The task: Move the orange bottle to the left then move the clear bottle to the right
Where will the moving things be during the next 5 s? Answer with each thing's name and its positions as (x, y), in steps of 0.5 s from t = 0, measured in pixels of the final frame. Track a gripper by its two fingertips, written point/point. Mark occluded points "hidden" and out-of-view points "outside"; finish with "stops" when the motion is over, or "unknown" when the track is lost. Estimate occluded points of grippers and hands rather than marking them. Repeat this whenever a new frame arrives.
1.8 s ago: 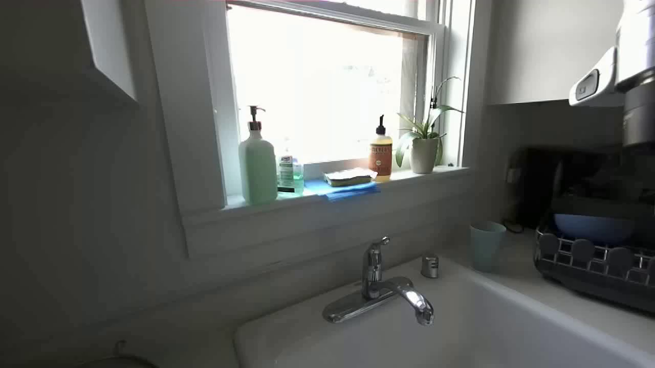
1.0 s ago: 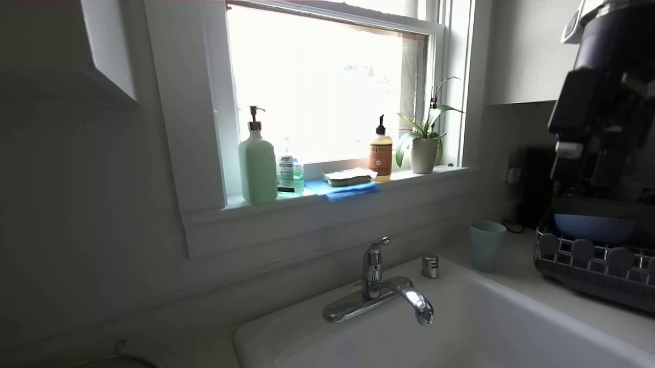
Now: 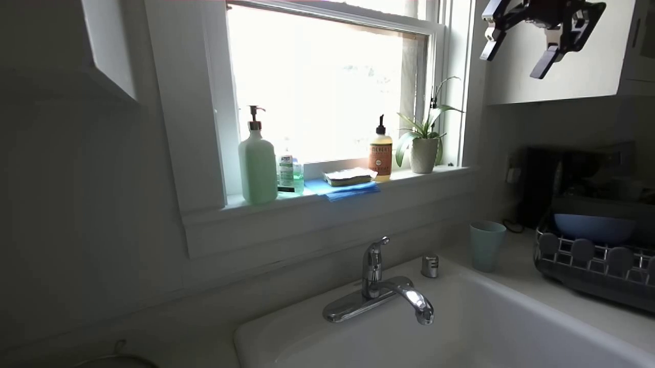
gripper: (534, 78)/(487, 62) (520, 70)/(477, 61) (486, 90)/(448, 87) (448, 92)/(413, 89) (442, 94)/(407, 92) (423, 111)/(391, 108) (402, 113)/(372, 108) (395, 120)/(366, 115) (387, 124)/(373, 122) (383, 123)/(378, 123) (382, 119)/(376, 119)

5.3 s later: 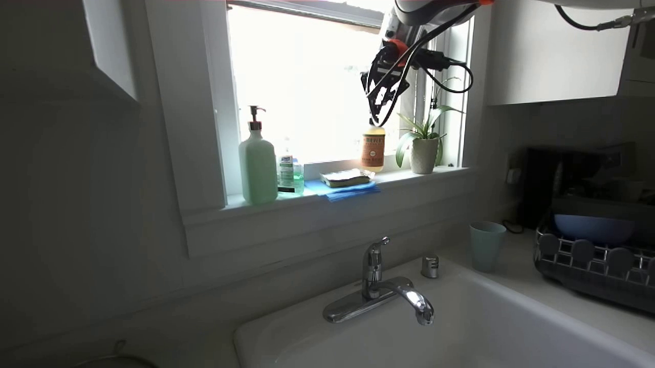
orange soap bottle: (374, 145) (364, 140) (352, 141) (335, 146) (322, 151) (319, 157) stops
yellow-green sponge: (348, 179) (348, 179) (348, 179) (348, 179) (349, 179) (350, 179) (359, 177) (362, 177) stops
gripper: (378, 113)/(372, 113) (370, 106)/(364, 105) (356, 107)/(351, 106) (341, 111)/(335, 109) (329, 115)/(323, 113) (325, 121)/(320, 119) (332, 119)/(327, 118) (334, 123)/(325, 121) (340, 115)/(314, 107) (331, 108)/(298, 93) (323, 112)/(289, 93)

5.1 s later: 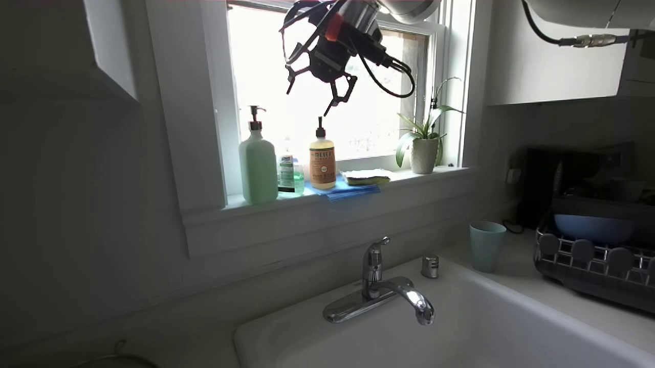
gripper: (325, 114)/(291, 96) (332, 128)/(297, 112) (329, 128)/(293, 112) (320, 129)/(285, 112) (319, 128)/(284, 115) (316, 138)/(284, 129) (315, 142)/(284, 134) (309, 138)/(282, 132) (306, 142)/(283, 138) (300, 145)/(285, 142) (296, 146)/(288, 145)

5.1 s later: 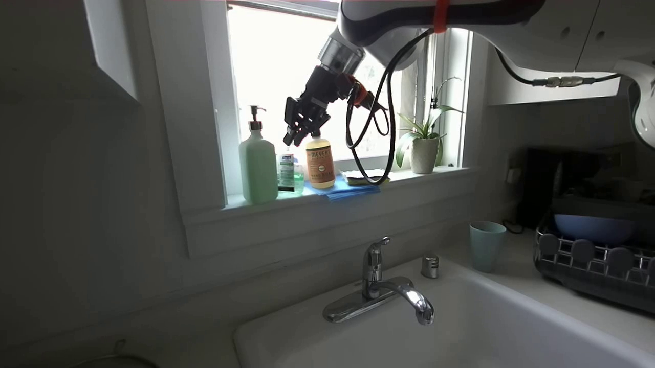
clear sanitizer bottle: (290, 172) (291, 165) (307, 158) (326, 161) (346, 158) (370, 146) (388, 136) (391, 143) (392, 155) stops
gripper: (296, 146)/(288, 145) (296, 143)/(288, 141) (312, 130)/(304, 129) (332, 134)/(324, 132) (344, 138)/(337, 136) (376, 121)/(369, 119) (391, 113)/(384, 111) (395, 120)/(388, 119) (397, 138)/(390, 137) (409, 140)/(396, 139) (429, 128)/(403, 124)

